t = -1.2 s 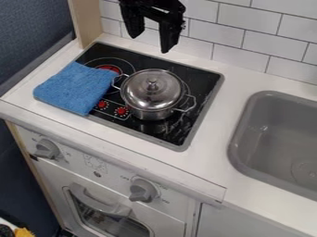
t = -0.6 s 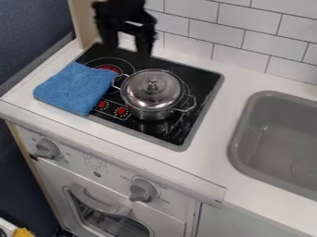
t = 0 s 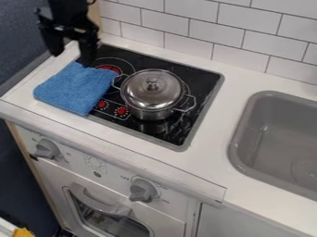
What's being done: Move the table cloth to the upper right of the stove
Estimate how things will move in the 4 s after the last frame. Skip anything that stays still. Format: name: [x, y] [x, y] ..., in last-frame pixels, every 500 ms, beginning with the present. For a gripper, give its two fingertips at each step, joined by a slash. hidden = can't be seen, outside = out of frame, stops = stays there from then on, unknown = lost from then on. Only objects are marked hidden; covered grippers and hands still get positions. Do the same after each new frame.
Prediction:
blue cloth: [76, 88] [76, 88] [77, 86] [82, 79] [98, 70] [122, 68] [151, 72] [180, 78] [201, 84]
steel pot with lid: [153, 94] [153, 94] [153, 94] [153, 94] [153, 94] [153, 94] [160, 98] [170, 106] [177, 111]
black robot gripper: [56, 55]/[87, 66] [53, 71]/[81, 82] [56, 79]/[82, 89] [63, 75]/[89, 84] [80, 66]/[105, 73] [105, 63]/[131, 72] [134, 66]/[160, 76] [164, 71]/[189, 84] [184, 76]/[209, 91]

